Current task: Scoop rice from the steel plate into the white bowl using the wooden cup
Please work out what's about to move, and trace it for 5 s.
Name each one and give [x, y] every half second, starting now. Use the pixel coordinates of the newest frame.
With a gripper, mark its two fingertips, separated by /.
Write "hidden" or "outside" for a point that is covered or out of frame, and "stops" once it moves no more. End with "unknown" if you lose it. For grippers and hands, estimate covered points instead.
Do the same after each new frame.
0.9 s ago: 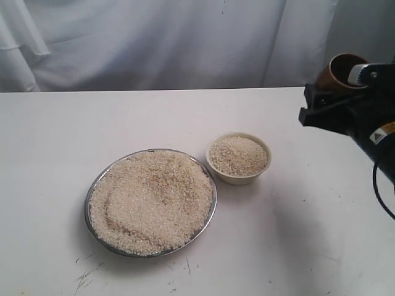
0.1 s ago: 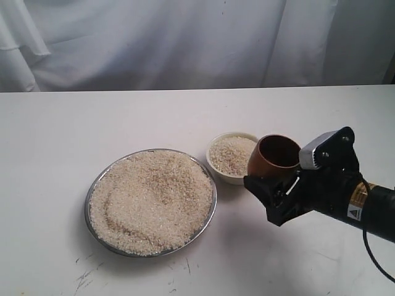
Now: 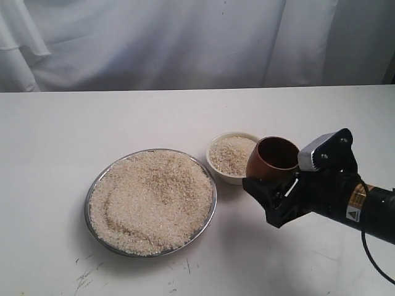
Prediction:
brown wooden cup: [273, 165] [262, 185] [263, 189] [268, 196] [264, 208] stops
robot's right gripper: [247, 182]/[276, 161] [235, 203]/[260, 181] [240, 209]/[264, 183] [249, 219]/[270, 191] [245, 216]/[273, 180] [281, 109]/[303, 93] [367, 57]/[367, 57] outside outside outside outside

